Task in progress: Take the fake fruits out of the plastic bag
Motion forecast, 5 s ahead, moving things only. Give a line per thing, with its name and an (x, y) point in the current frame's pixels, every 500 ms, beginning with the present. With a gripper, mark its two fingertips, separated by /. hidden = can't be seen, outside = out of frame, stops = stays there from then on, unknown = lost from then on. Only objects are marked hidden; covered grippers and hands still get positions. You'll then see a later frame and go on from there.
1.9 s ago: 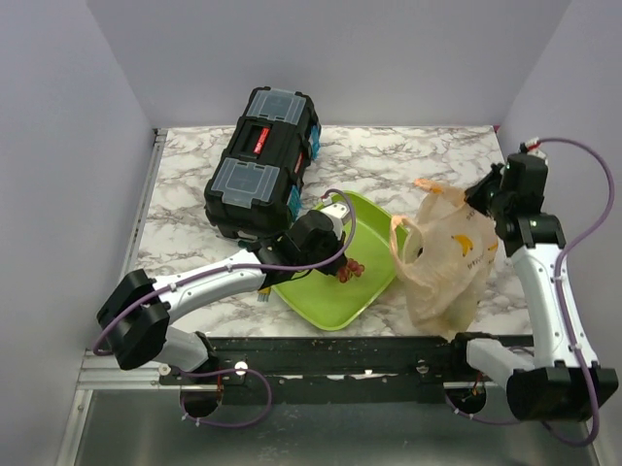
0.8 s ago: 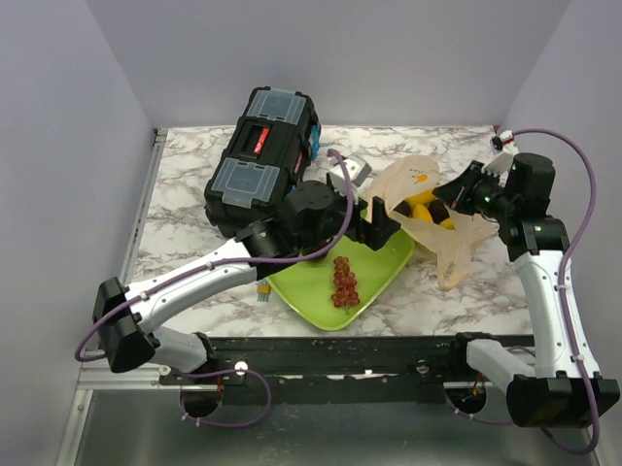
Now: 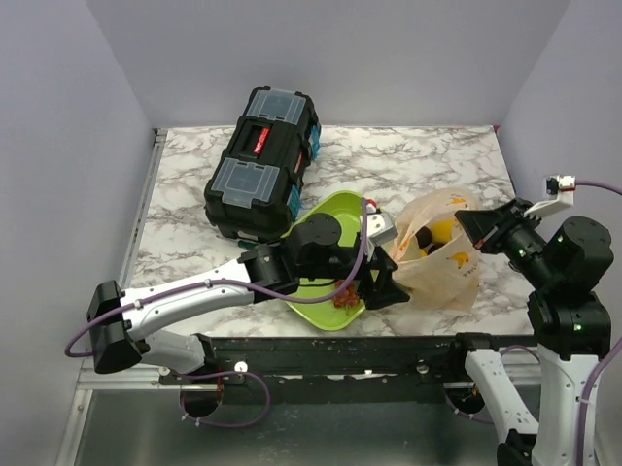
translucent orange plastic bag: (437, 249) (445, 251) (450, 250) (443, 250) (444, 250) (450, 256) stops
dark plum: (435, 249) (446, 256) (453, 260) hidden hidden hidden (455, 259) hidden hidden hidden hidden
oblong yellow fruit: (443, 231) (448, 237) (450, 240) (443, 241) hidden (447, 246) (449, 246) (448, 244) (446, 241) hidden hidden
robot's left gripper: (399, 269)/(410, 296) (381, 252)/(401, 284) (409, 272)/(423, 297) (413, 283)/(425, 315) (372, 208)/(399, 232) (395, 205)/(423, 225) (418, 223)/(423, 227) (396, 220)/(419, 244) (403, 227)/(406, 230) (427, 203)/(427, 203) (447, 194)/(447, 194)
robot's right gripper: (458, 211)/(458, 211) (480, 229)/(481, 229) (485, 220)/(509, 233) (426, 230)/(446, 231) (421, 245)/(440, 254) (439, 272)/(460, 285) (463, 260)/(482, 276) (450, 261)/(469, 276) (427, 273)/(445, 281) (426, 264)/(443, 272) (454, 268)/(478, 289)

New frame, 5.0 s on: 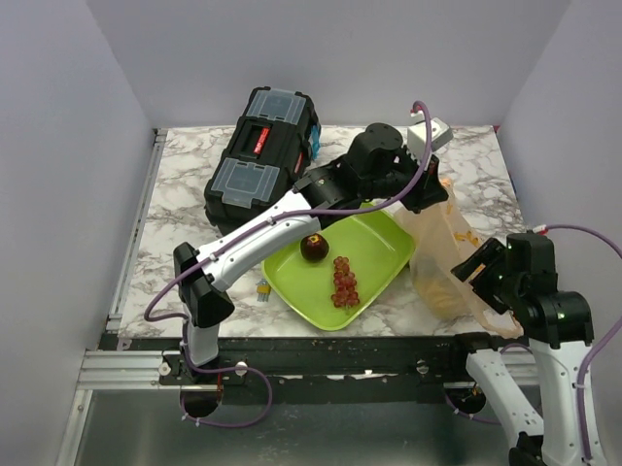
translucent orange plastic bag: (450, 260) (454, 256) (454, 256) (452, 256) (450, 256) (451, 256) (448, 256) (459, 241) (456, 233) (444, 231) (440, 230)
dark plum: hidden hidden hidden (443, 263) (443, 263) hidden hidden (454, 246) (441, 236) (434, 236) (433, 234)
oblong yellow fruit: hidden hidden hidden hidden hidden hidden (426, 234) hidden hidden (419, 223) (418, 223)
robot's left gripper: (447, 194)/(447, 194) (440, 195)/(440, 195) (439, 191)/(439, 191) (380, 213)/(402, 237) (373, 237)/(398, 255) (408, 229)/(440, 236) (418, 236)/(418, 236) (440, 220)/(440, 220) (437, 215)/(438, 215) (398, 229)/(415, 235) (389, 234)/(408, 243)
robot's right gripper: (455, 269)/(478, 290) (450, 226)/(466, 237) (417, 232)/(432, 239) (406, 241)/(428, 249) (454, 238)/(478, 248) (449, 251)/(453, 253) (422, 241)/(436, 254) (467, 208)/(491, 234) (453, 189)/(483, 210) (426, 235)/(450, 250) (442, 235)/(457, 248)

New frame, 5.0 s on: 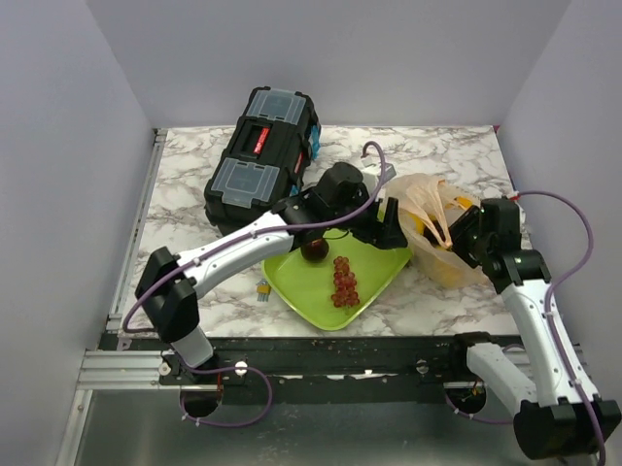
translucent orange plastic bag: (440, 230) (437, 228) (440, 228) (442, 227) (439, 223) (438, 224) (441, 225) (442, 223) (451, 215) stops
dark plum: (433, 234) (433, 233) hidden hidden hidden hidden (449, 205) (417, 223) (368, 251) hidden hidden
oblong yellow fruit: (418, 223) (422, 223) hidden hidden hidden (426, 208) (424, 209) hidden (430, 210) stops
robot's left gripper: (388, 234)/(407, 244) (354, 213)/(373, 236) (311, 206)/(336, 235) (306, 203)/(334, 231) (308, 203)/(335, 231) (311, 204)/(339, 232) (304, 199)/(334, 226) (300, 197)/(331, 223) (298, 197)/(329, 221) (278, 188)/(314, 209) (279, 188)/(315, 209)
robot's right gripper: (442, 234)/(456, 248) (436, 227)/(446, 235) (434, 228)/(454, 241) (424, 231)/(447, 243) (436, 214)/(454, 223) (455, 212)/(475, 223) (443, 201)/(463, 209) (405, 235)/(418, 236) (355, 264)/(373, 261) (351, 270)/(372, 268) (349, 272)/(371, 270)

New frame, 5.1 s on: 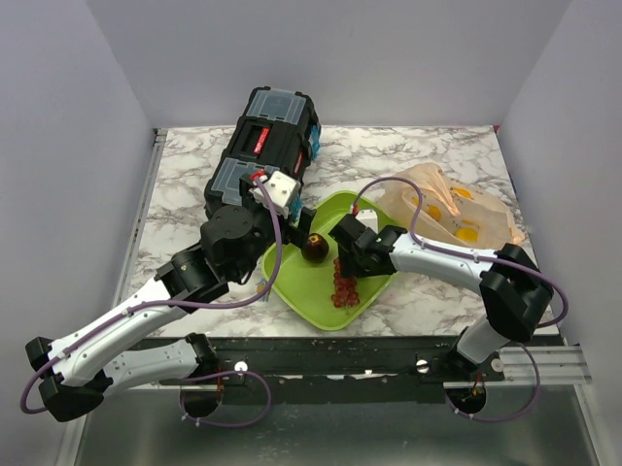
translucent orange plastic bag: (454, 213) (454, 213) (454, 214) (450, 219) (441, 219) (439, 219) (439, 218) (441, 219) (442, 219) (444, 219) (446, 224)
oblong yellow fruit: (430, 210) (430, 210) hidden hidden hidden hidden hidden hidden hidden hidden (418, 216)
robot's left gripper: (279, 188)/(315, 209) (279, 188)/(315, 209) (281, 189)/(316, 210) (282, 190)/(317, 212) (282, 190)/(317, 212) (282, 191)/(317, 213) (317, 201)/(347, 225) (403, 210)/(431, 216) (424, 203)/(451, 200) (400, 205)/(421, 200) (408, 226)/(408, 226)
robot's right gripper: (348, 272)/(373, 270) (342, 262)/(370, 260) (382, 240)/(404, 240) (433, 237)/(460, 244) (447, 211)/(464, 218) (435, 213)/(452, 219) (428, 216)/(447, 225) (437, 214)/(460, 225) (446, 211)/(468, 223) (445, 212)/(468, 224) (431, 219)/(452, 228)

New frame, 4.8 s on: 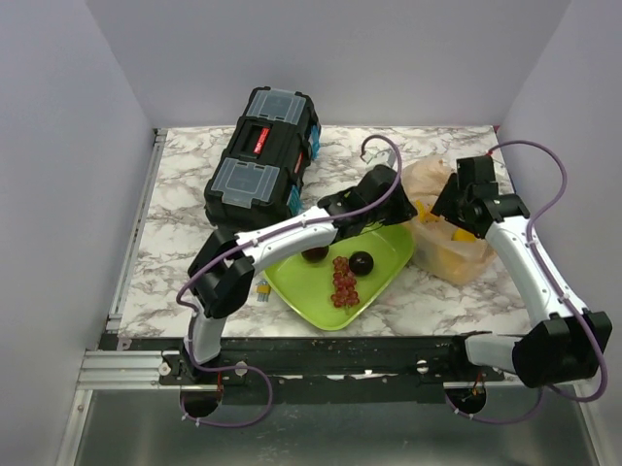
translucent orange plastic bag: (448, 221) (443, 228) (443, 235) (444, 241) (443, 238) (445, 235) (443, 235) (442, 235) (443, 234) (445, 233) (447, 231)
dark plum: hidden hidden hidden hidden hidden (451, 211) (442, 204) (391, 211) (354, 226) (344, 239) (341, 247)
oblong yellow fruit: (421, 213) (413, 222) hidden hidden (421, 226) (422, 226) (423, 226) (423, 226) hidden hidden hidden
robot's left gripper: (413, 211)/(415, 211) (410, 229)/(410, 229) (412, 233)/(412, 233) (411, 237)/(411, 237) (409, 236)/(409, 236) (405, 230)/(410, 230) (377, 229)/(394, 231) (306, 171)/(332, 187) (271, 183)/(305, 198) (255, 177)/(292, 190) (254, 176)/(291, 189)
robot's right gripper: (439, 211)/(461, 222) (424, 222)/(446, 231) (413, 243)/(438, 252) (412, 255)/(433, 262) (427, 237)/(448, 245) (448, 206)/(470, 216) (435, 202)/(456, 210) (399, 198)/(419, 202) (332, 223)/(352, 223) (329, 239)/(350, 238) (332, 249)/(352, 246)

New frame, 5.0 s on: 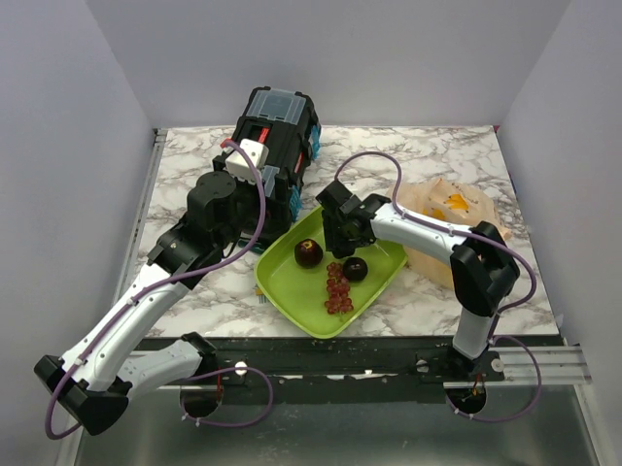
translucent orange plastic bag: (447, 231) (447, 231) (446, 233) (441, 235) (440, 235) (439, 237) (439, 238) (438, 242) (448, 233) stops
oblong yellow fruit: hidden hidden hidden (425, 226) (425, 226) (431, 226) hidden hidden hidden hidden (442, 203)
robot's left gripper: (254, 176)/(291, 189) (254, 176)/(292, 189) (255, 177)/(292, 190) (261, 180)/(297, 194) (267, 183)/(303, 198) (275, 187)/(310, 204) (279, 189)/(313, 208) stops
robot's right gripper: (332, 249)/(352, 246) (332, 254)/(355, 250) (331, 243)/(358, 240) (417, 210)/(444, 215) (447, 227)/(461, 231) (444, 244)/(460, 252) (434, 251)/(461, 261) (435, 257)/(448, 261) (444, 227)/(457, 233) (456, 192)/(469, 199) (453, 166)/(466, 172)

